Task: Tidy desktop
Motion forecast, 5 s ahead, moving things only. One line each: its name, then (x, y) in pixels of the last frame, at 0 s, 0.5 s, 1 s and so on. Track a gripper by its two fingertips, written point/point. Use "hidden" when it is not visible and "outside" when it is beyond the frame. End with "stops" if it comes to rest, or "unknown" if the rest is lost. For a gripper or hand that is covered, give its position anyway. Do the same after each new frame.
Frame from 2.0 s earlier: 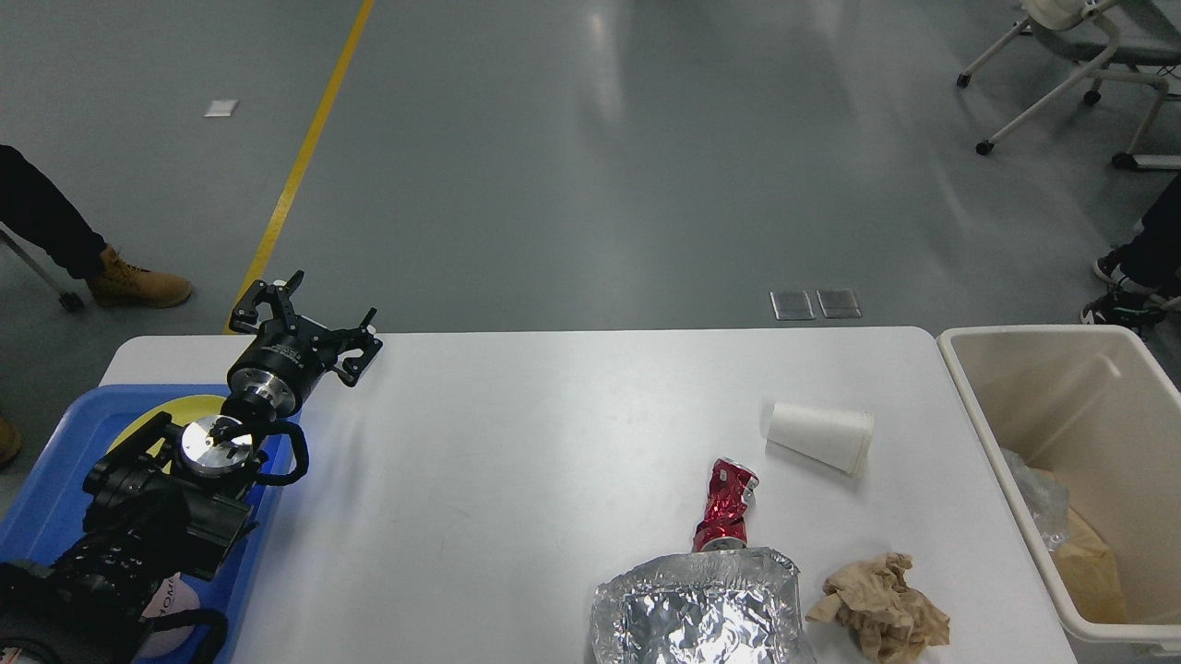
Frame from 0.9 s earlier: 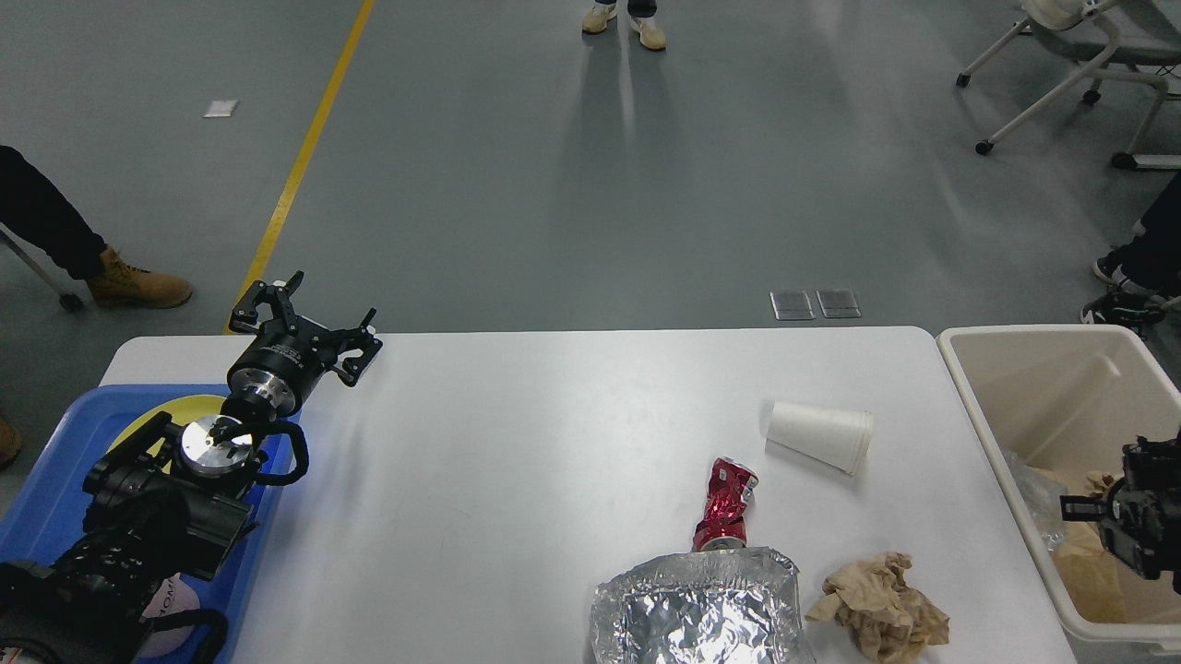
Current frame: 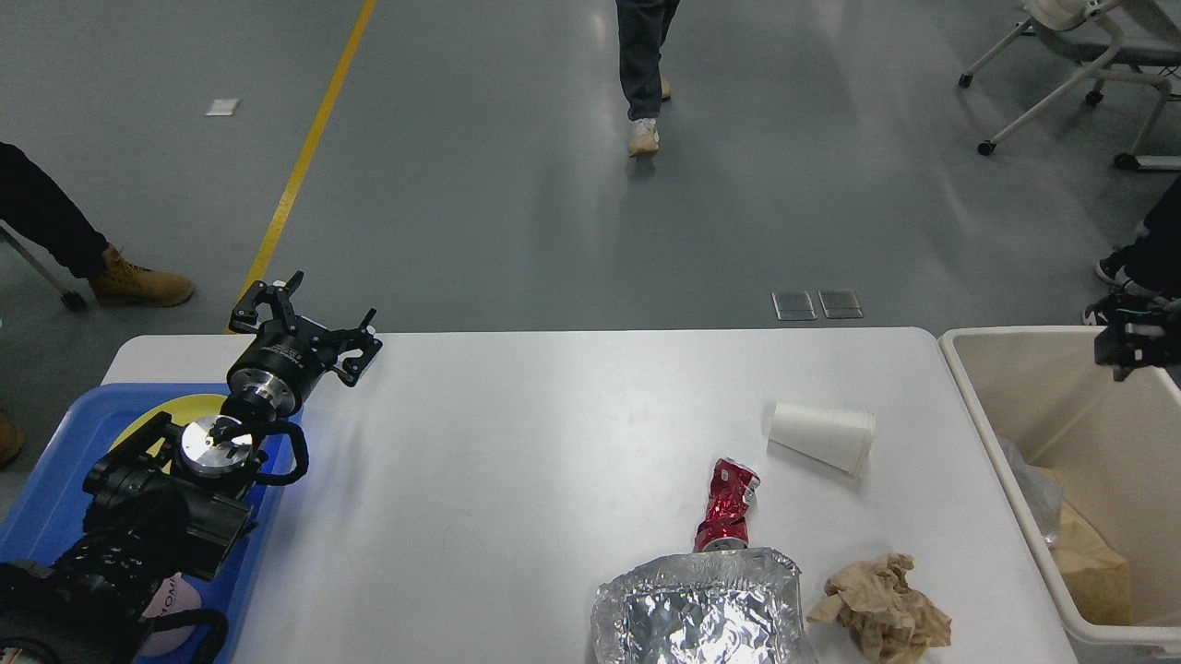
crumpled brown paper: (882, 609) (882, 609) (882, 609) (882, 609) (882, 609) (882, 609) (882, 609) (892, 618) (924, 622) (1060, 408) (1061, 224)
robot's right gripper: (1128, 398)/outside (996, 219)/(1113, 201) (1007, 214)/(1122, 201) (1009, 481)/(1123, 473) (897, 548)/(988, 548) (875, 576)/(961, 592) (846, 579)/(925, 608) (866, 613)/(872, 616) (884, 620)/(884, 620) (1001, 478)/(1001, 478) (1002, 194)/(1002, 194)

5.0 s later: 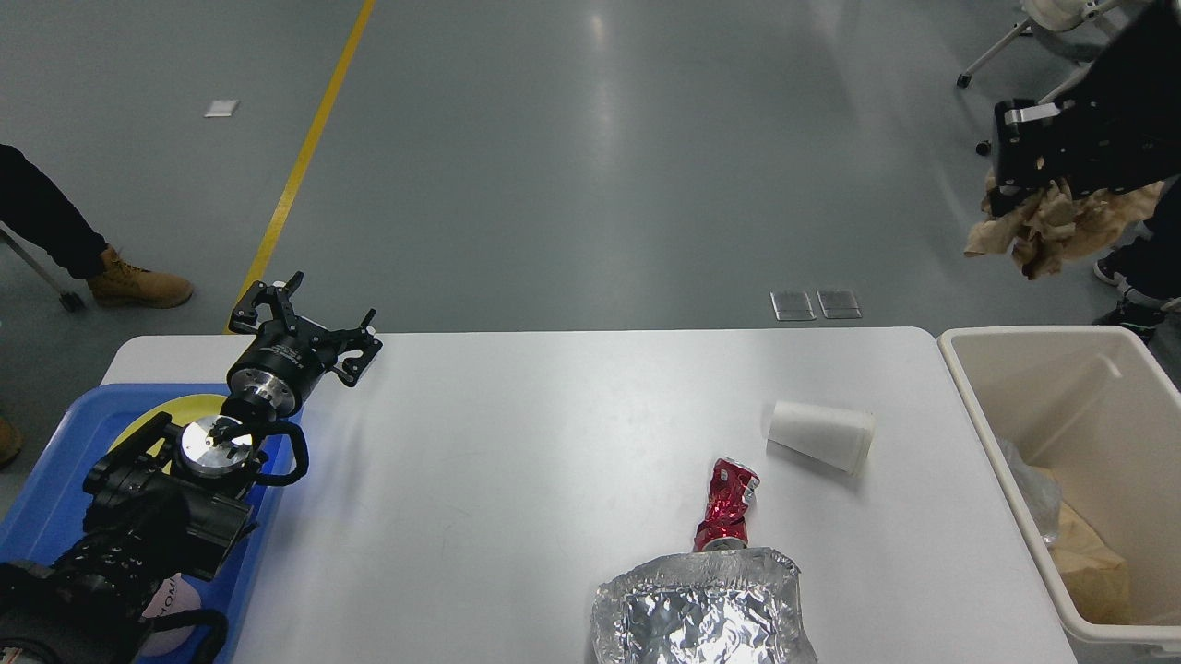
crumpled brown paper: (1061, 220) (1170, 266) hidden hidden hidden hidden hidden hidden hidden hidden hidden
robot's right gripper: (1001, 193)/(1001, 193) outside outside (1097, 546)/(1165, 547) (1086, 525)/(1174, 529) (1138, 410)/outside (1059, 178)/outside (926, 61)/(1054, 37) (934, 178)/(1054, 158) (873, 402)/(971, 383) (811, 546)/(898, 535)

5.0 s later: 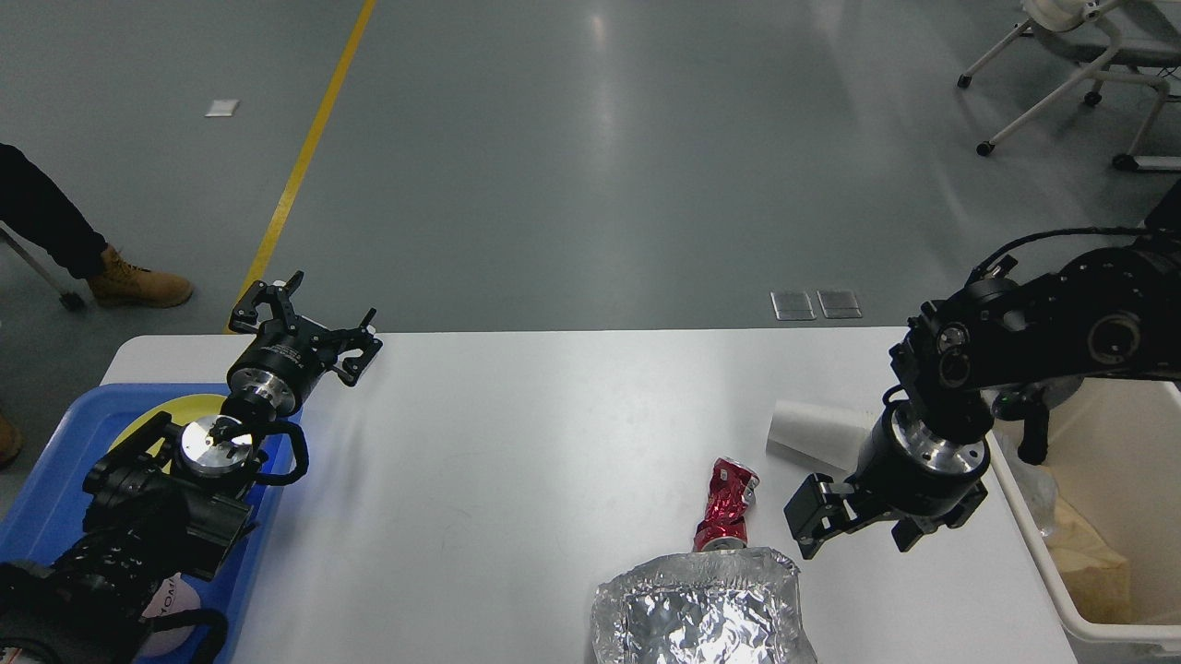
aluminium foil sheet: (701, 614) (701, 614) (701, 614) (704, 615) (713, 617) (749, 598) (858, 386) (931, 180) (1149, 241) (1155, 449) (1126, 505)
robot's right gripper: (812, 544)/(899, 533) (788, 590)/(874, 599) (762, 607)/(844, 624) (779, 655)/(811, 662) outside (840, 658)/(840, 658) (1022, 437)/(1022, 437) (1060, 200)/(1060, 200) outside outside outside

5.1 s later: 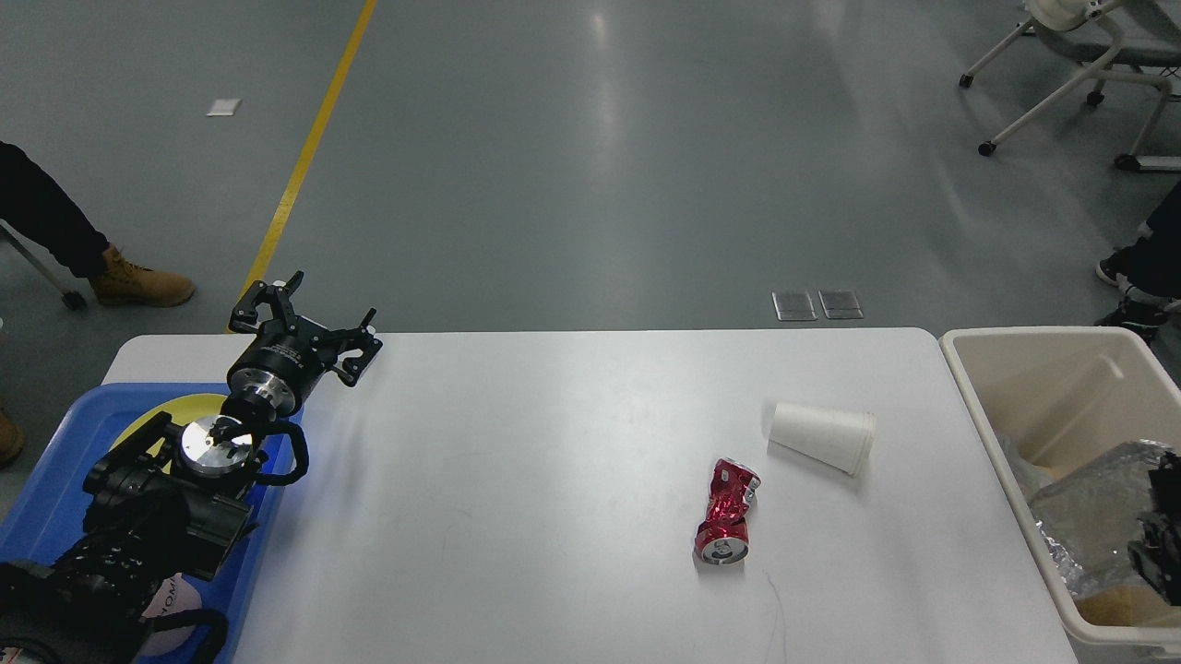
aluminium foil sheet: (1118, 518) (1112, 547) (1116, 573) stops
robot's right gripper: outside (1172, 536)/outside (1124, 496)/outside (1132, 294)/outside (947, 194)/(1063, 179) (897, 321)/(1001, 311) (788, 429)/(879, 424) (739, 468)/(817, 485) (711, 489)/(782, 512) (685, 506)/(749, 523) (707, 534)/(736, 540)

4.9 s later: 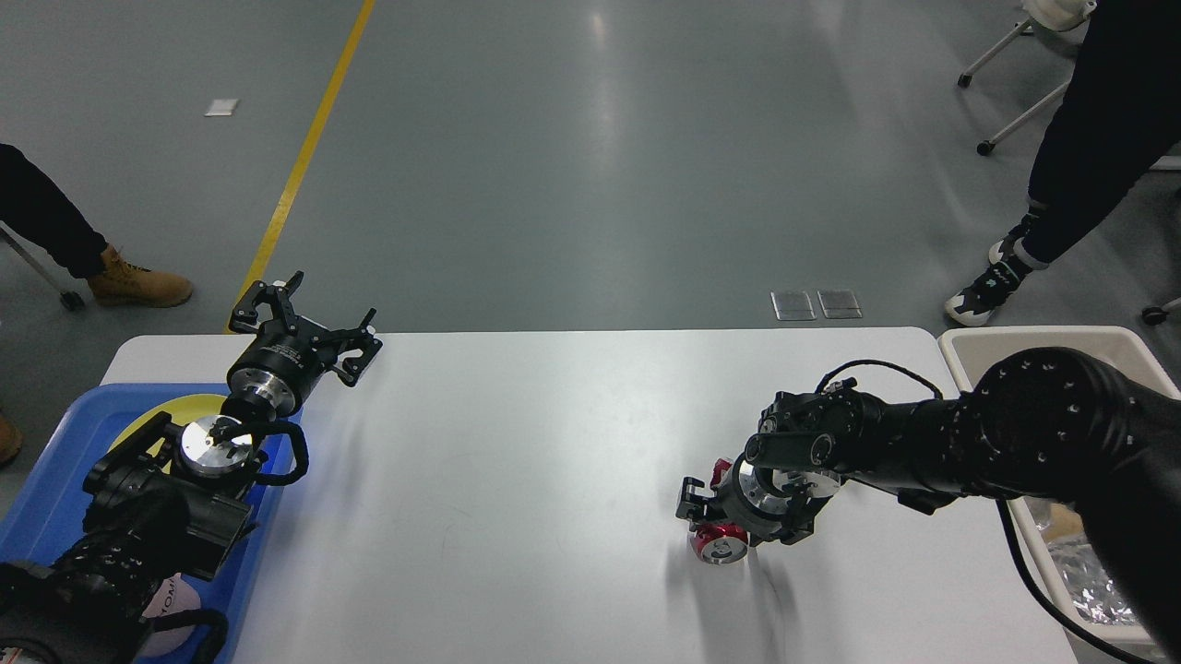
crushed red can: (725, 511) (727, 531) (834, 468) (978, 274) (1087, 192) hidden hidden hidden (1098, 601) (1108, 610) (1109, 610)
robot's right gripper: (697, 527)/(744, 538) (726, 556)/(726, 556) (833, 491)/(833, 491) (979, 304)/(979, 304) (1094, 222)/(1094, 222) outside (1144, 546)/(1144, 546) (1085, 546)/(1155, 552) (1105, 549)/outside (1088, 442)/outside (1034, 174)/(1162, 155)

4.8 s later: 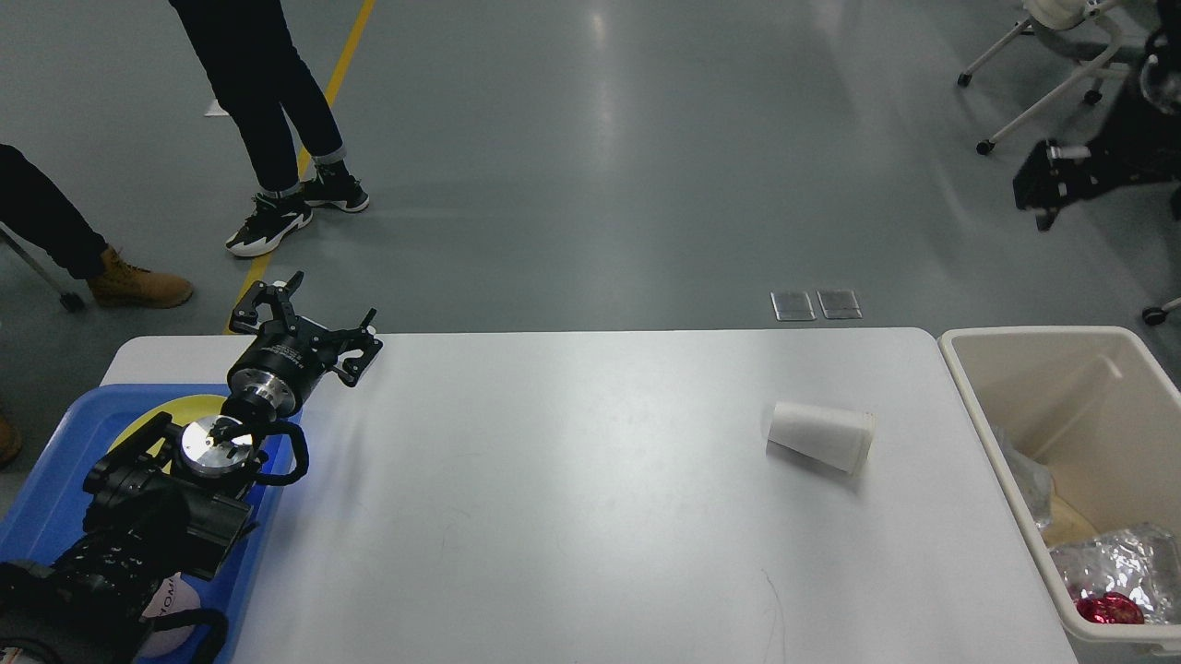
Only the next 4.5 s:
robot's right gripper: (1065, 287)/outside (900, 67)/(1023, 47) (932, 105)/(1054, 89) (861, 360)/(959, 343) (838, 416)/(926, 429) (835, 410)/(899, 469) (851, 434)/(918, 487) (840, 414)/(885, 478) (807, 436)/(853, 499) (841, 398)/(856, 468)

